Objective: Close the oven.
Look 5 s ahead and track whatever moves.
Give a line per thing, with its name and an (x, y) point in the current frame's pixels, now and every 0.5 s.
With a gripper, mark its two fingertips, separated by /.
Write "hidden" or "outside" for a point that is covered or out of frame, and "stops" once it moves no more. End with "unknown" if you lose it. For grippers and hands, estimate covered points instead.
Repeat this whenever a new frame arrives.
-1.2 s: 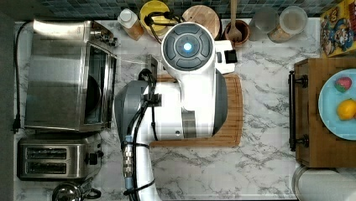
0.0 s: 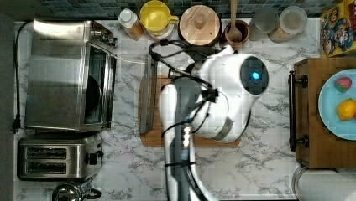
toaster oven glass door: (132, 93) (132, 93) (132, 93) (132, 93) (132, 93) (132, 93) (132, 93) (132, 93) (129, 93) (123, 92) (117, 90)
gripper: (182, 77)/(177, 76) (184, 94)/(180, 93) (179, 99)/(175, 98) (182, 101)/(178, 100) (170, 98)/(166, 98) (156, 102)/(152, 101) (154, 106)/(151, 105) (154, 105)/(150, 104) (153, 103)/(149, 102) (141, 98)/(137, 98) (127, 91)/(122, 91)

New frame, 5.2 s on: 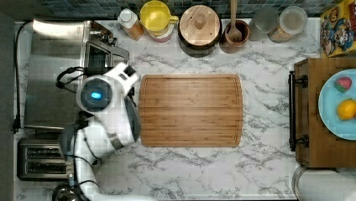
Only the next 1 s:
toaster oven glass door: (114, 90) (101, 88) (97, 88)
gripper: (119, 90)/(114, 91) (91, 77)/(86, 77) (78, 71)/(73, 71)

